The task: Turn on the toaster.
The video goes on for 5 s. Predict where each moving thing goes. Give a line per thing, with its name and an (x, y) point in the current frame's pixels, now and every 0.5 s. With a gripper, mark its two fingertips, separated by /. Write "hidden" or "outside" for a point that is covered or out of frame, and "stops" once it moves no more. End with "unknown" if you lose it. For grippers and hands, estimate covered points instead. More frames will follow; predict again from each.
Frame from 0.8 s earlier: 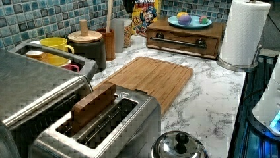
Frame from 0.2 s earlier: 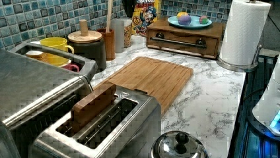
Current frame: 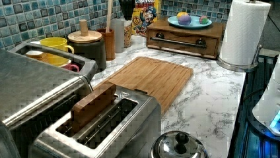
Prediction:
brown wooden toast slice: (94, 109) (94, 109) (94, 109) (94, 109) (94, 109) (94, 109) (94, 109) (94, 109) (92, 119) (91, 124) (91, 124)
black robot gripper: (127, 20)/(129, 18) (126, 33)/(128, 31) (126, 54)/(128, 52) (140, 69)/(141, 67) (139, 77)/(141, 75) (138, 80)/(139, 78) (139, 86)/(141, 84) (141, 93)/(143, 91) (140, 110)/(142, 108) (140, 117)/(142, 115) (140, 117)/(142, 115)

